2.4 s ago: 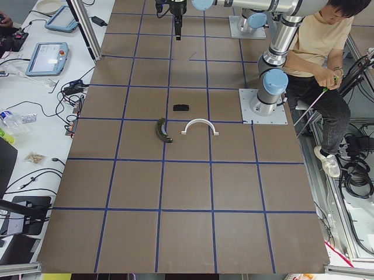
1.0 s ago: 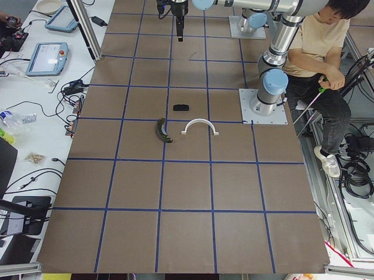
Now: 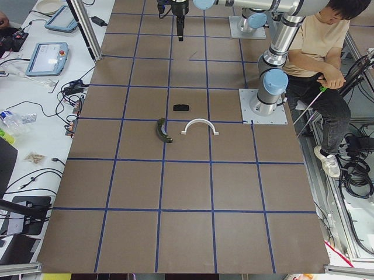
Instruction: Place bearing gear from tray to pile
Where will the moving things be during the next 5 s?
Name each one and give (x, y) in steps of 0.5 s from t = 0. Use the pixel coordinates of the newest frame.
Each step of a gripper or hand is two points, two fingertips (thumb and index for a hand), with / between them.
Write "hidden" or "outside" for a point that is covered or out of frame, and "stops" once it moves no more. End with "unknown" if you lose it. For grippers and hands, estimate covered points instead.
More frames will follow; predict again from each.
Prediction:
hand of person in yellow shirt on the left: (326, 80)/(337, 87) (328, 80)/(339, 86) (330, 79)/(340, 84) (330, 80)/(340, 85) (328, 81)/(338, 87) (326, 82)/(336, 89) (327, 82)/(337, 89) (329, 83)/(339, 89) (331, 83)/(341, 89) (333, 83)/(344, 87) (334, 84)/(349, 84)
hand of person in yellow shirt on the right: (320, 80)/(322, 86) (322, 79)/(324, 85) (324, 79)/(326, 85) (325, 79)/(326, 85) (323, 81)/(324, 87) (322, 82)/(323, 88) (323, 82)/(324, 88) (325, 83)/(325, 88) (327, 83)/(326, 89) stops
hand of person in dark clothes: (5, 20)/(8, 24) (8, 20)/(12, 22) (10, 21)/(16, 20) (11, 21)/(18, 21) (11, 22)/(18, 24) (11, 22)/(18, 25) (11, 20)/(19, 24) (10, 20)/(18, 23) stops

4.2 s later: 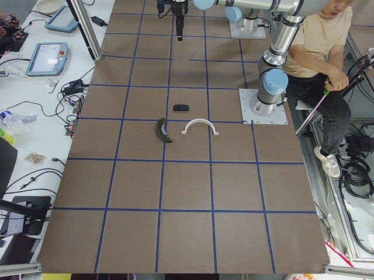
hand of person in yellow shirt on the left: (332, 83)/(341, 89) (333, 84)/(346, 86) (335, 84)/(350, 83) (334, 84)/(348, 83) (331, 83)/(341, 87) (329, 83)/(339, 86) (328, 82)/(337, 85) (328, 82)/(337, 85) (327, 82)/(337, 85) (330, 48)/(337, 48) (332, 13)/(337, 11)
robot's right gripper: outside outside outside outside outside outside outside outside outside (166, 32)/(167, 30) (170, 55)/(171, 52)

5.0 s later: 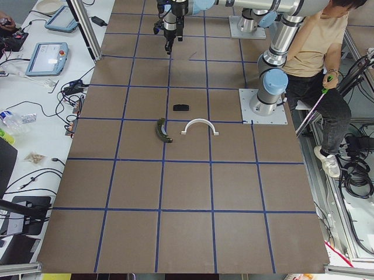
small black bearing gear: (168, 53) (172, 58) (175, 62) (177, 64) stops
hand of person in yellow shirt on the left: (332, 13)/(337, 10) (332, 15)/(337, 12) (332, 18)/(337, 14) (331, 19)/(337, 15) (334, 18)/(339, 14) (341, 16)/(347, 13) (348, 14)/(355, 11) (352, 14)/(361, 12) (352, 16)/(361, 17) (351, 19)/(357, 19) (349, 17)/(355, 16)
hand of person in dark clothes: (6, 22)/(12, 26) (7, 22)/(15, 26) (9, 22)/(17, 26) (11, 22)/(19, 23) (11, 22)/(18, 20) (8, 22)/(13, 22) (5, 22)/(9, 25) (6, 22)/(10, 26) (9, 23)/(16, 25) (6, 20)/(10, 24) (8, 20)/(14, 23)
robot's left gripper: (181, 41)/(181, 30) (181, 41)/(181, 30) (181, 42)/(182, 30) (181, 42)/(182, 31) (176, 47)/(176, 36) (175, 56)/(175, 46) (177, 61)/(177, 51) (177, 65)/(177, 55) (178, 67)/(178, 58) (178, 68)/(179, 60) (178, 66)/(178, 63)
robot's right gripper: (169, 55)/(171, 52) (174, 60)/(175, 58) (178, 63)/(179, 60) (174, 61)/(177, 53) (165, 36)/(166, 28) (169, 9)/(167, 2) outside outside outside outside outside

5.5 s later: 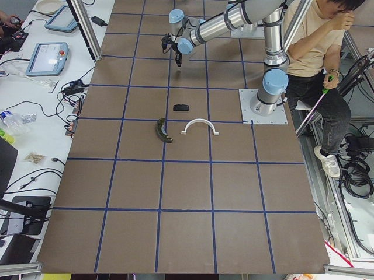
small black bearing gear: (179, 65) (180, 81) (181, 96) (183, 108) (186, 115) stops
hand of person in yellow shirt on the left: (347, 15)/(353, 13) (346, 16)/(353, 13) (346, 16)/(353, 14) (343, 16)/(351, 14) (338, 16)/(347, 13) (335, 15)/(345, 12) (333, 15)/(342, 11) (331, 15)/(340, 11) (332, 16)/(339, 13) (337, 25)/(342, 25) (332, 57)/(338, 60)
hand of person in dark clothes: (11, 21)/(19, 22) (10, 22)/(18, 24) (9, 23)/(17, 26) (9, 23)/(16, 27) (9, 23)/(16, 26) (7, 24)/(14, 27) (6, 24)/(12, 27) (9, 23)/(16, 23) (12, 20)/(20, 17) (6, 16)/(13, 18) (7, 17)/(14, 19)
robot's left gripper: (179, 67)/(180, 64) (184, 83)/(184, 80) (184, 100)/(184, 97) (184, 113)/(184, 110) (186, 116)/(186, 113) (185, 117)/(186, 108) (179, 106)/(181, 94) (174, 72)/(177, 61) (180, 50)/(181, 39) (179, 47)/(180, 35) (178, 44)/(179, 32)
robot's right gripper: outside outside outside outside outside outside outside outside outside (171, 14)/(170, 13) (174, 33)/(174, 32)

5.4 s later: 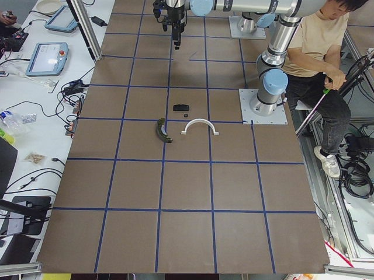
small black bearing gear: (176, 48) (177, 56) (177, 61) (177, 61) (177, 61) (177, 61) (177, 61) (177, 62) (175, 75) (173, 89) (171, 102)
hand of person in yellow shirt on the left: (329, 83)/(335, 89) (327, 83)/(334, 89) (326, 83)/(333, 88) (327, 81)/(334, 86) (327, 78)/(334, 84) (326, 79)/(333, 84) (320, 85)/(328, 90) (316, 90)/(323, 96) (315, 90)/(322, 95) stops
hand of person in yellow shirt on the right: (327, 82)/(326, 87) (325, 82)/(325, 88) (324, 82)/(325, 88) (325, 80)/(326, 86) (325, 79)/(327, 85) (324, 80)/(326, 85) (319, 84)/(321, 90) (314, 89)/(316, 94) stops
hand of person in dark clothes: (7, 17)/(14, 19) (10, 20)/(18, 19) (12, 21)/(20, 18) (13, 21)/(21, 17) (13, 21)/(22, 16) (14, 20)/(22, 16) (13, 21)/(22, 17) (12, 21)/(21, 18) (10, 21)/(18, 20) (8, 20)/(14, 22) (5, 20)/(10, 23)
robot's left gripper: (177, 45)/(178, 33) (177, 46)/(178, 34) (177, 46)/(179, 34) (176, 52)/(177, 40) (173, 63)/(174, 53) (177, 65)/(177, 55) (178, 64)/(178, 55) (178, 63)/(178, 59) (173, 62)/(173, 61) (167, 77)/(167, 76) (172, 103)/(172, 101)
robot's right gripper: (178, 49)/(178, 48) (178, 60)/(179, 58) (178, 60)/(179, 56) (175, 45)/(175, 37) (176, 27)/(174, 19) (171, 10)/(170, 2) outside outside stops

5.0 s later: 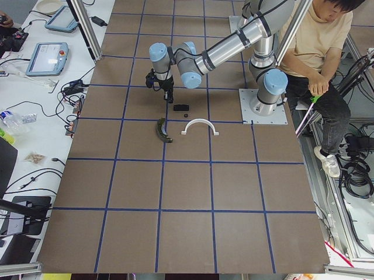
small black bearing gear: (171, 101) (173, 106) (174, 111) (176, 116) stops
hand of person in yellow shirt on the left: (313, 89)/(320, 95) (313, 89)/(320, 94) (313, 88)/(320, 94) (313, 88)/(320, 93) (314, 86)/(321, 92) (316, 85)/(323, 90) (318, 85)/(325, 90) (320, 86)/(328, 91) (322, 87)/(330, 92) stops
hand of person in yellow shirt on the right: (312, 88)/(314, 94) (312, 88)/(314, 93) (312, 87)/(314, 92) (312, 86)/(314, 92) (314, 85)/(316, 90) (315, 84)/(318, 89) (317, 84)/(319, 89) (318, 85)/(320, 90) (320, 85)/(322, 91) stops
robot's left gripper: (172, 103)/(172, 101) (178, 114)/(178, 112) (178, 114)/(178, 112) (178, 114)/(178, 112) (177, 119)/(178, 106) (172, 100)/(174, 88) (172, 53)/(173, 42) (177, 43)/(178, 32) stops

